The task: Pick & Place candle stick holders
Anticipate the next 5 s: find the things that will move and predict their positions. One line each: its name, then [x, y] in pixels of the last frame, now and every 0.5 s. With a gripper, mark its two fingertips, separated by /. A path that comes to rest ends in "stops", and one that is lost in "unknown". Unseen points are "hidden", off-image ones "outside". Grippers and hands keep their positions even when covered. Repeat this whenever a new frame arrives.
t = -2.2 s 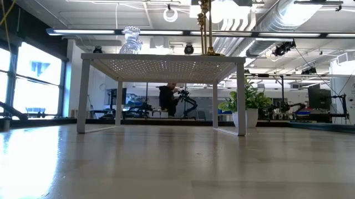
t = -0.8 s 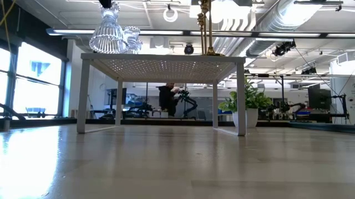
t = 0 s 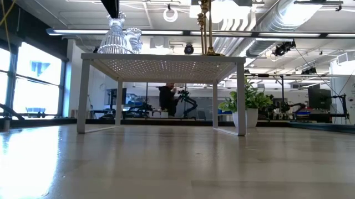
robot's left gripper: [113, 16]/[113, 16] [113, 16]/[113, 16] [115, 20]/[115, 20] [114, 19]/[114, 19] [113, 19]/[113, 19] [114, 20]/[112, 19] [114, 20]/[113, 19] [115, 21]/[114, 20] [117, 21]/[114, 19] [118, 21]/[113, 18] [121, 15]/[117, 10]

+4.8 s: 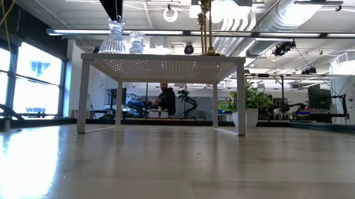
robot's left gripper: [118, 21]/[113, 18] outside outside outside outside outside outside [20, 14]/[20, 14] [21, 8]/[21, 8] [15, 3]/[15, 3] [43, 17]/[43, 17]
robot's right gripper: outside outside outside outside outside outside outside outside [335, 8]/[335, 8] [322, 23]/[322, 23] [305, 25]/[305, 25]

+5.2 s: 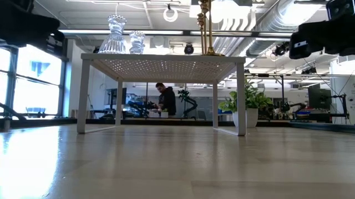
robot's left gripper: [53, 22]/[53, 22] [79, 37]/[79, 37] [88, 44]/[88, 44] [91, 45]/[91, 45] [92, 49]/[92, 49] stops
robot's right gripper: [300, 28]/[300, 28] [286, 43]/[286, 43] [277, 53]/[277, 53] stops

